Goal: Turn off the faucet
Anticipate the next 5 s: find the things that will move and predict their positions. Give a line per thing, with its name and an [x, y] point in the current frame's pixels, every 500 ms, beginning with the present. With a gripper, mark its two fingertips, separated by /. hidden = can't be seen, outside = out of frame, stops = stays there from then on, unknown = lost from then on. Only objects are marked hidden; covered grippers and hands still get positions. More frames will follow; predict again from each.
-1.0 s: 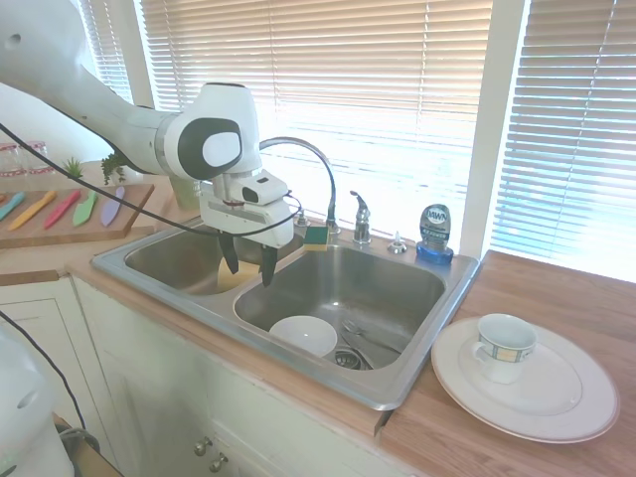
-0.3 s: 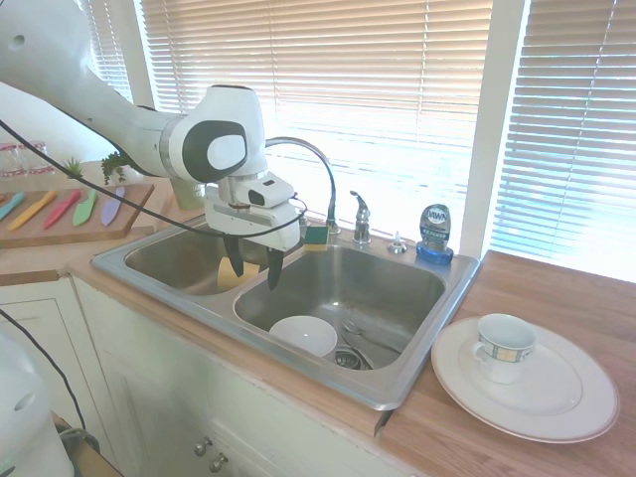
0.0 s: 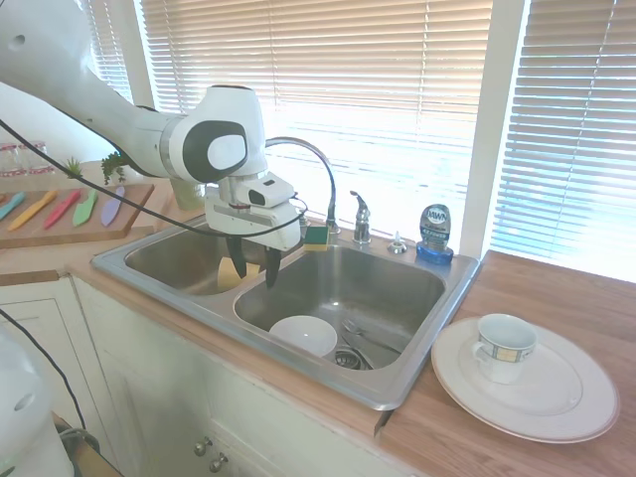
robot gripper: [242, 277]/[269, 288] [249, 281]/[263, 286] [260, 278]/[264, 279] [300, 245]/[304, 246] [333, 209]/[337, 210] [344, 192]/[348, 192] [355, 191]/[359, 192] [355, 199]/[359, 200] [354, 215]/[358, 216] [332, 223]/[336, 224] [301, 259]/[305, 260]

